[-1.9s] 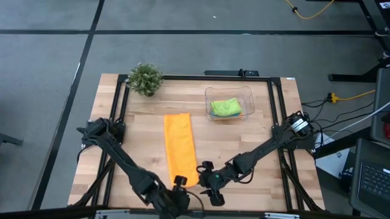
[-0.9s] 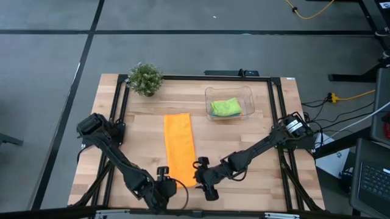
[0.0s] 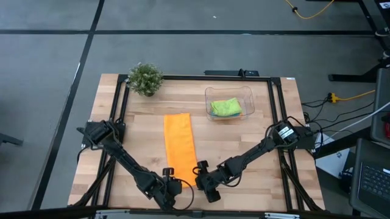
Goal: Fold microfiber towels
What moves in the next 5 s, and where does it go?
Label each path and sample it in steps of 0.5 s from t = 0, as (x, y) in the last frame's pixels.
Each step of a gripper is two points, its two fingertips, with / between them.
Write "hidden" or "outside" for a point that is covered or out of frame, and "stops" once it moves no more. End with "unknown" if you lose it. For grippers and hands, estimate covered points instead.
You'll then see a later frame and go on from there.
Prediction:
orange microfiber towel: (180, 150) (180, 150) (180, 150) (184, 161) (188, 172) (187, 168) (187, 163) (187, 160) stops
robot's left gripper: (177, 186)/(177, 194) (177, 184)/(177, 191) (177, 185)/(177, 185) (179, 188)/(179, 188) (191, 207)/(191, 207) (184, 192)/(184, 192) (176, 168)/(176, 168) (174, 158)/(174, 158) (174, 150)/(174, 150) (173, 150)/(173, 150) (172, 142)/(172, 146)
robot's right gripper: (199, 189)/(196, 180) (200, 188)/(197, 180) (199, 184)/(198, 180) (199, 183)/(199, 183) (207, 204)/(207, 204) (203, 186)/(203, 186) (196, 161)/(196, 161) (196, 153)/(196, 153) (194, 144)/(194, 144) (193, 143)/(193, 140) (195, 146)/(195, 141)

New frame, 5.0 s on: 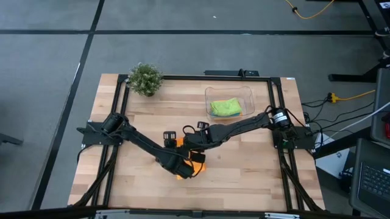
robot's left gripper: (172, 142)/(172, 146) (164, 151)/(165, 156) (159, 155)/(161, 160) (162, 152)/(164, 157) (163, 154)/(166, 159) (163, 154)/(166, 159) (164, 154)/(166, 159) (164, 154)/(166, 159) (164, 154)/(166, 159) (164, 154)/(166, 159) (171, 152)/(173, 157)
robot's right gripper: (195, 146)/(195, 141) (203, 153)/(203, 147) (171, 159)/(171, 154) (169, 153)/(170, 148) (174, 136)/(176, 131) (172, 158)/(172, 153) (167, 148)/(168, 143) (172, 141)/(174, 137) (174, 136)/(177, 131) (179, 140)/(182, 135) (201, 152)/(202, 147)

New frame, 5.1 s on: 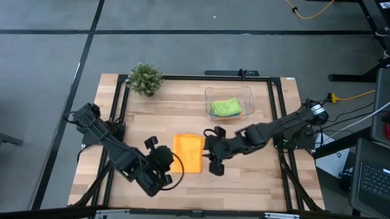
orange microfiber towel: (188, 153) (188, 153) (188, 153) (188, 153) (188, 153) (188, 153) (188, 154) (188, 156) (186, 165) (185, 176) (184, 175)
robot's left gripper: (172, 154)/(174, 159) (173, 157)/(175, 165) (168, 161)/(170, 170) (176, 172)/(177, 181) (176, 168)/(177, 176) (178, 166)/(178, 173) (178, 168)/(177, 175) (177, 169)/(177, 172) (176, 183)/(176, 183) (177, 194)/(177, 194) (176, 185)/(176, 185)
robot's right gripper: (203, 156)/(204, 150) (202, 168)/(203, 161) (196, 181)/(197, 171) (198, 184)/(198, 173) (194, 180)/(194, 170) (197, 179)/(197, 169) (197, 178)/(197, 168) (197, 174)/(197, 171) (200, 184)/(200, 183) (202, 193)/(202, 193) (198, 180)/(198, 180)

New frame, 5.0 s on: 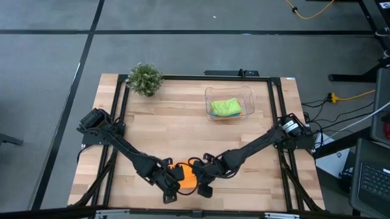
orange microfiber towel: (184, 175) (183, 172) (183, 170) (183, 169) (183, 169) (183, 170) (183, 170) (183, 170) (183, 170) (183, 169) (182, 166)
robot's left gripper: (176, 185)/(176, 185) (172, 172)/(172, 172) (171, 166)/(171, 166) (171, 166)/(171, 167) (169, 164)/(171, 170) (167, 165)/(169, 171) (162, 181)/(164, 188) stops
robot's right gripper: (198, 180)/(198, 180) (194, 168)/(194, 168) (192, 164)/(192, 164) (192, 163)/(192, 162) (192, 167)/(193, 161) (190, 165)/(192, 157) (188, 181)/(188, 173) (179, 191)/(178, 181) (181, 186)/(180, 172) (183, 184)/(181, 171) (183, 175)/(182, 165)

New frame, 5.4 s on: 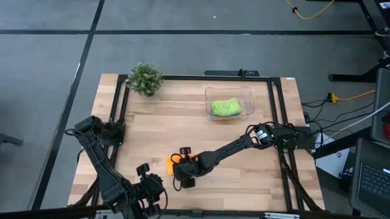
orange microfiber towel: (182, 164) (191, 156) (207, 140) (227, 113) (231, 100) (228, 96) (227, 98) (226, 104) stops
robot's left gripper: (162, 182)/(164, 189) (162, 182)/(164, 189) (162, 182)/(164, 189) (166, 177)/(168, 184) (171, 170)/(174, 176) (175, 163)/(179, 169) stops
robot's right gripper: (181, 164)/(181, 162) (187, 161)/(187, 160) (202, 149)/(202, 148) (228, 112)/(228, 111) (229, 103)/(228, 102) (225, 97)/(225, 96) (224, 99)/(224, 98) (224, 108)/(224, 107) (226, 112)/(225, 107) (229, 111)/(229, 103) (218, 106)/(218, 99)

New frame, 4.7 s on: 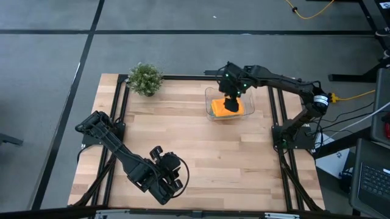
robot's left gripper: (176, 161)/(180, 167) (176, 161)/(180, 167) (177, 159)/(181, 165) (178, 158)/(182, 164) (178, 158)/(182, 164) (185, 156)/(188, 163) (160, 119)/(163, 126) (160, 113)/(160, 119) (155, 115)/(156, 120) stops
robot's right gripper: (224, 105)/(225, 97) (212, 105)/(213, 98) (215, 109)/(216, 101) (216, 110)/(218, 103) (212, 102)/(214, 95) (222, 104)/(221, 96) (254, 110)/(254, 102) (242, 117)/(241, 110) (240, 117)/(240, 110) (236, 119)/(237, 112) (238, 126)/(238, 119)

